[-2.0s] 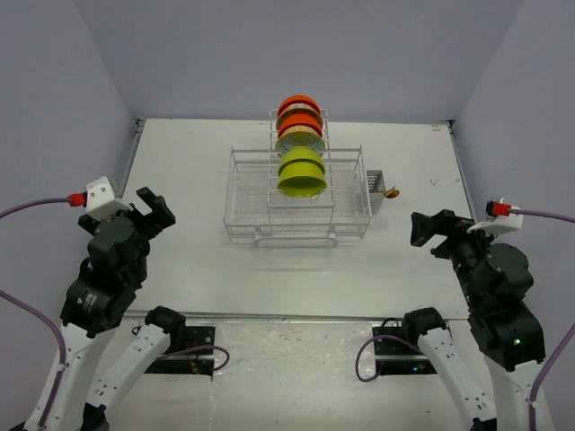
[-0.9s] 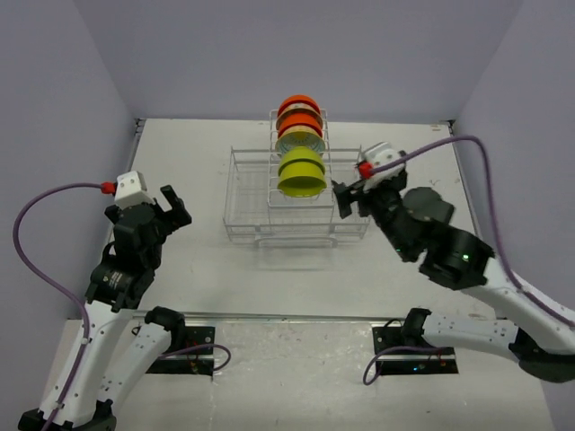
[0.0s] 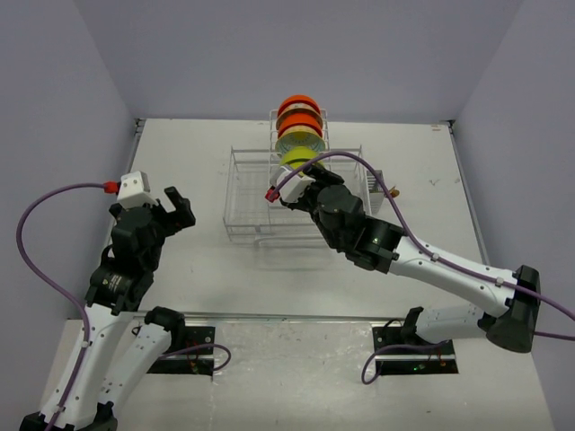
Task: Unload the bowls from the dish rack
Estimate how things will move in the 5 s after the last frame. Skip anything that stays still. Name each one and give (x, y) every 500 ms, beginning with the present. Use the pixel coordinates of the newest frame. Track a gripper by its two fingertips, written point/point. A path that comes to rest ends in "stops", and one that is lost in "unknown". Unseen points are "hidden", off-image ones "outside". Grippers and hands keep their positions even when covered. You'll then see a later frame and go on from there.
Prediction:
lime green bowl: (302, 180) (302, 180) (302, 180) (304, 178) (307, 177) (308, 176) (297, 182) (283, 191) (269, 186) (215, 155) (182, 158)
robot's left gripper: (152, 210)/(187, 200) (154, 209)/(189, 200) (152, 209)/(187, 200) (149, 209)/(185, 199) (150, 209)/(186, 199) (168, 195)/(202, 191) (213, 147)/(243, 161) (245, 148)/(269, 164) (252, 167)/(252, 168) (204, 153)/(204, 153) (159, 183)/(159, 183)
robot's right gripper: (303, 179)/(315, 164) (309, 169)/(312, 166) (316, 168)/(317, 168) (323, 168)/(324, 168) (330, 167)/(330, 167) (325, 173)/(326, 173) (325, 155)/(325, 155) (308, 179)/(309, 179) (291, 175)/(291, 175) (272, 174)/(310, 162) (317, 194)/(355, 175)

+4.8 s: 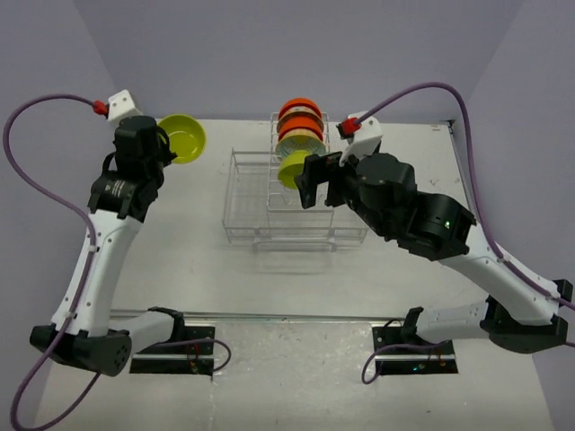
lime green bowl: (181, 138) (185, 180) (187, 201) stops
lime green bowl: (301, 170) (301, 170) (301, 170) (301, 170) (301, 170) (301, 170) (302, 167) (297, 152) (283, 151) (279, 159) (216, 151)
robot's left gripper: (160, 146)/(160, 146) (166, 195)/(166, 195) (171, 213)/(172, 212) (153, 205)/(175, 182) (149, 187)/(181, 176) (151, 198)/(184, 188) (151, 198)/(184, 188) (162, 174)/(194, 169) (233, 126)/(264, 147) (264, 147)/(266, 148) (210, 139)/(212, 139)
robot's right gripper: (296, 176)/(336, 164) (321, 204)/(356, 182) (312, 206)/(343, 179) (307, 190)/(332, 159) (301, 171)/(315, 145) (308, 156)/(310, 152) (314, 154)/(316, 152) (327, 146)/(329, 144) (301, 138)/(303, 138) (298, 156)/(301, 155) (290, 157)/(323, 151)

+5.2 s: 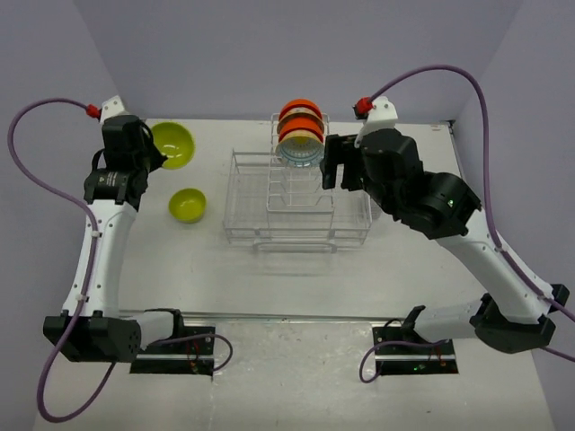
lime green bowl: (171, 145) (182, 188) (185, 189) (187, 194) (189, 200) (190, 203) (190, 203) (190, 203) (190, 203) (190, 203) hidden
blue and yellow sun-patterned bowl: (300, 149) (300, 149) (300, 149) (300, 149) (300, 149) (300, 149) (300, 149) (300, 147) (303, 141) (310, 144) (309, 159)
robot's left gripper: (154, 153)/(156, 152) (172, 198)/(174, 197) (175, 199)/(176, 198) (175, 205)/(178, 203) (170, 209)/(181, 199) (147, 190)/(173, 171) (147, 189)/(177, 176) (152, 197)/(182, 185) (152, 197)/(182, 185) (163, 175)/(195, 167) (265, 163)/(300, 179)
robot's right gripper: (321, 163)/(356, 158) (331, 185)/(364, 178) (327, 189)/(360, 181) (330, 192)/(363, 183) (330, 192)/(363, 183) (313, 173)/(344, 158) (304, 149)/(319, 133) (316, 136)/(317, 134) (323, 130)/(324, 129) (334, 132)/(335, 131) (333, 153)/(334, 152)

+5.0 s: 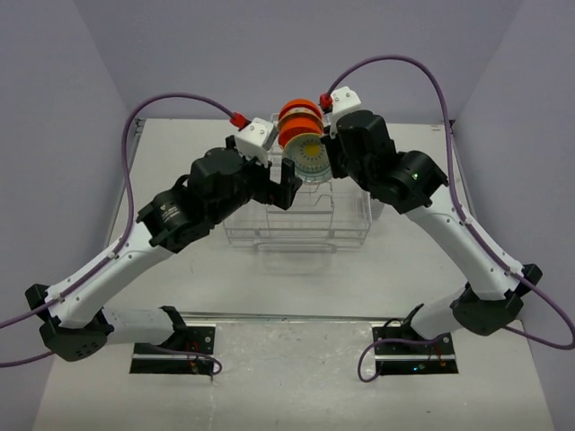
blue and yellow sun-patterned bowl: (309, 159) (292, 179) (245, 160) (129, 198) (147, 224) (153, 229) stops
robot's left gripper: (265, 163)/(300, 179) (293, 171)/(293, 171) (245, 161)/(245, 161) (114, 219)/(114, 219) (139, 243)/(139, 243) (138, 256)/(147, 228) (158, 190)/(185, 174) (176, 189)/(209, 185) (166, 190)/(201, 186) (159, 181)/(195, 176) (176, 150)/(211, 153)
robot's right gripper: (333, 153)/(334, 152) (330, 180)/(332, 179) (308, 180)/(339, 167) (327, 185)/(360, 172) (330, 186)/(364, 173) (327, 184)/(361, 170) (320, 150)/(349, 130) (310, 133)/(321, 122) (317, 126)/(318, 124) (317, 129)/(318, 128) (320, 131)/(321, 131)

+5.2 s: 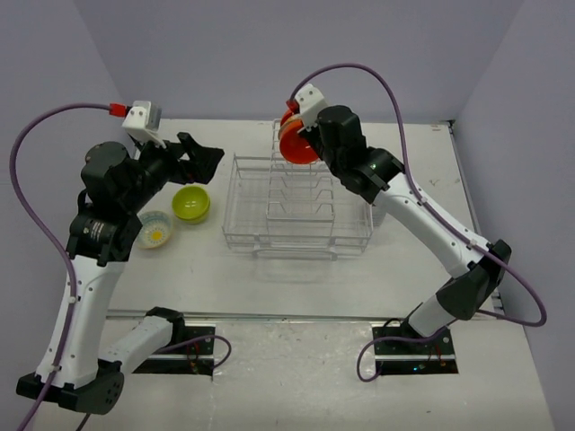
orange bowl: (301, 145) (298, 153) (298, 172) (250, 173) (132, 176) (158, 184) (183, 206) (191, 236) (193, 245) stops
robot's left gripper: (189, 145)/(222, 150) (266, 146)/(298, 157) (276, 151)/(286, 154) (265, 153)/(265, 153) (114, 195)/(114, 195) (146, 195)/(146, 194) (165, 215)/(166, 215) (177, 248)/(177, 247) (178, 258)/(181, 256) (175, 261)/(199, 240) (138, 196)/(172, 181)
robot's right gripper: (322, 131)/(323, 130) (318, 145)/(319, 145) (317, 164)/(318, 164) (305, 166)/(332, 155) (322, 172)/(355, 159) (320, 177)/(353, 164) (317, 183)/(349, 169) (321, 181)/(354, 167) (324, 181)/(358, 166) (321, 172)/(355, 155) (314, 129)/(331, 113)

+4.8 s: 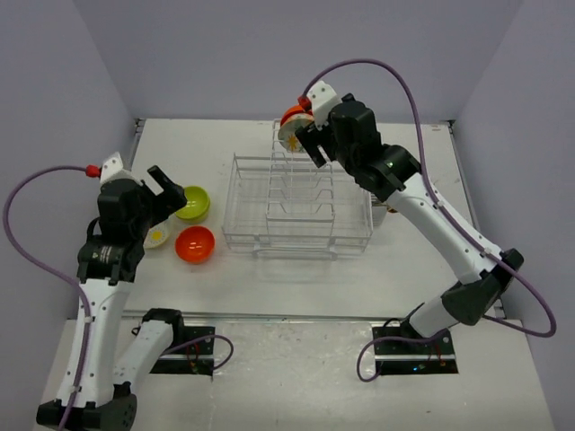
cream bowl with orange flowers: (302, 133) (302, 132) (300, 127) (308, 116) (304, 123) (290, 143) (280, 164) (212, 146) (145, 190) (150, 220) (144, 224)
robot's left gripper: (152, 207)/(182, 189) (151, 210)/(185, 200) (151, 211)/(185, 201) (149, 200)/(184, 189) (164, 169)/(198, 164) (232, 148)/(265, 156) (260, 155)/(261, 155) (210, 150)/(210, 150) (124, 202)/(124, 202) (137, 237)/(137, 236) (133, 242)/(133, 241)
robot's right gripper: (316, 143)/(345, 122) (314, 119)/(319, 114) (318, 114)/(318, 114) (328, 105)/(328, 105) (327, 113)/(328, 113) (308, 146)/(308, 146) (297, 159)/(297, 158) (288, 168)/(319, 156) (310, 187)/(343, 172) (319, 196)/(351, 179) (310, 197)/(340, 179)

